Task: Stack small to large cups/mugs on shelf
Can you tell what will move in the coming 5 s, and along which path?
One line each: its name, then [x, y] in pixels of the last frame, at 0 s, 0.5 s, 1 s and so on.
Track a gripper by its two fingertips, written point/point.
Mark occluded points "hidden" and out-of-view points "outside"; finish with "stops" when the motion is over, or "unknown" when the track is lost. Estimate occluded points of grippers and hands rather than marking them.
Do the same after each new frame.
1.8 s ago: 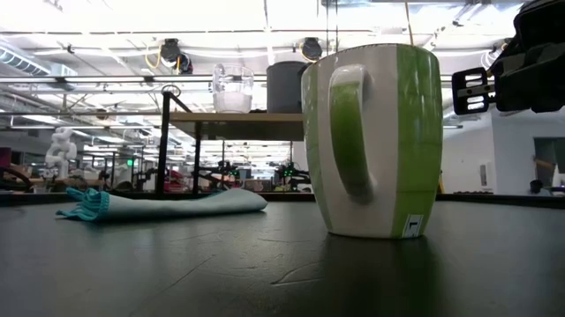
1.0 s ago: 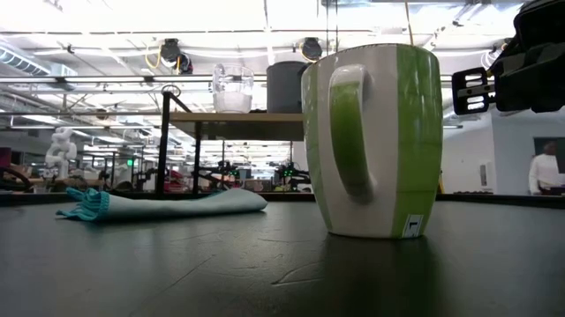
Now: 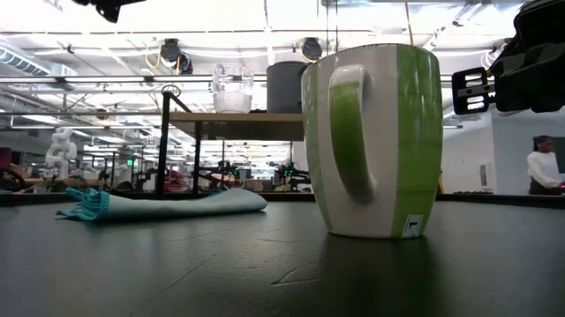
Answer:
left gripper: [144, 0]/[115, 18] [141, 34]/[112, 38] [138, 67]/[109, 57] [134, 96]/[120, 85] [133, 101]/[122, 89] [132, 103]/[123, 91] stops
right gripper: [487, 72]/[454, 92] [487, 72]/[454, 92] [487, 72]/[454, 92] [487, 69]/[453, 89] [484, 53]/[450, 74] [462, 33]/[433, 57] [429, 15]/[407, 38] [412, 7]/[388, 26] [410, 5]/[382, 23] [397, 29]/[365, 29] [383, 40]/[351, 35]

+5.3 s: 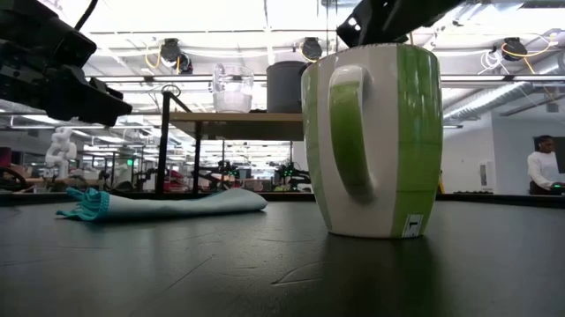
right gripper: [374, 47]/[343, 38] [383, 33]/[342, 37] [373, 50]/[336, 49] [369, 34]/[337, 47] [373, 9]/[338, 40] [351, 21]/[328, 38] [305, 69]/[307, 55] [328, 72]/[340, 61] [352, 75]/[372, 67] [375, 77]/[404, 73] [376, 78]/[403, 74]

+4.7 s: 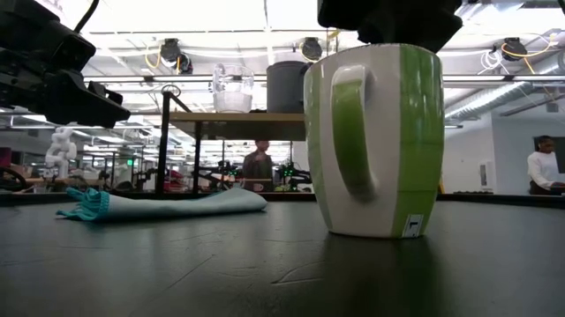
green and white striped mug: [374, 139] [372, 139] [375, 138] [380, 138] [408, 133] [409, 132] [378, 102] [364, 68] [375, 56] [397, 58] [396, 54]
right gripper: [378, 78]/[404, 75] [375, 77]/[403, 74] [378, 77]/[399, 74] [380, 77]/[395, 74] [375, 73]/[384, 70] [375, 72]/[383, 70] [369, 49]/[377, 48] [370, 16]/[377, 15] [391, 1]/[398, 2] [424, 9]/[431, 11] [427, 14]/[434, 17]

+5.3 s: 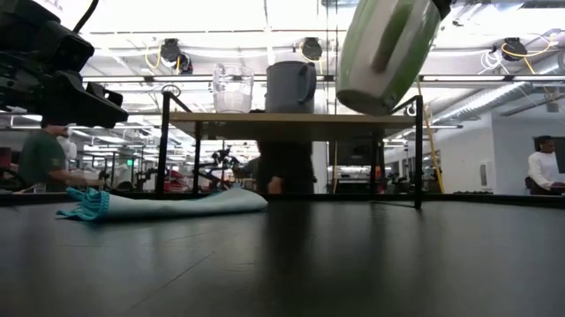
green and white striped mug: [387, 49] [392, 44] [387, 45] [376, 56] [368, 55] [367, 66] [366, 78] [361, 83] [360, 84] [357, 85] [355, 85]
right gripper: [418, 14]/[426, 17] [417, 9]/[424, 12] [403, 10]/[410, 12] [388, 29]/[395, 31] [380, 31]/[387, 33] [377, 46]/[384, 47] [373, 58]/[380, 59] [368, 64]/[375, 66] [367, 65]/[374, 67] [363, 66]/[373, 67] [369, 63]/[383, 63]

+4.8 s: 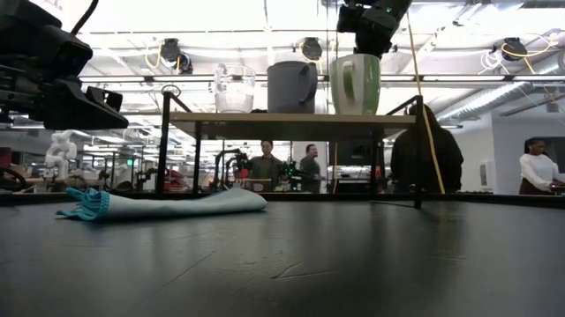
left gripper: [127, 123]/[121, 98] [133, 115]/[121, 93] [138, 108]/[121, 89] [144, 99]/[119, 83] [147, 87]/[111, 69] [147, 84]/[111, 67] [148, 85]/[111, 68] [146, 85]/[110, 69] [138, 80]/[109, 64] [134, 81]/[98, 58] [146, 106]/[115, 80]
right gripper: [360, 67]/[373, 68] [385, 54]/[404, 53] [410, 41]/[436, 38] [433, 36]/[464, 35] [447, 64]/[478, 78] [424, 47]/[456, 82] [419, 46]/[443, 89] [441, 58]/[447, 91] [466, 56]/[453, 77] [456, 87]/[452, 97] [447, 95]/[450, 104]

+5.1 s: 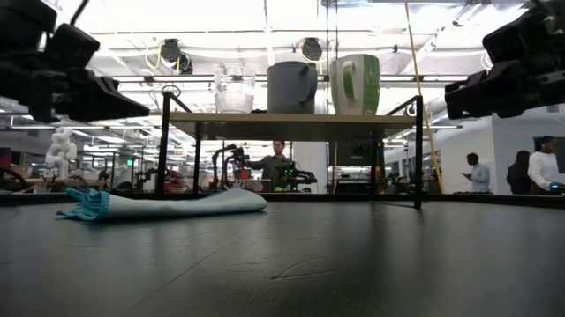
left gripper: [148, 111]/[118, 85] [153, 90]/[117, 71] [150, 77]/[113, 62] [138, 64]/[101, 51] [129, 55]/[90, 43] [127, 56]/[87, 43] stops
right gripper: [445, 97]/[449, 106] [436, 70]/[447, 99] [443, 52]/[450, 86] [458, 39]/[452, 77] [470, 29]/[454, 70] [469, 33]/[454, 73] stops

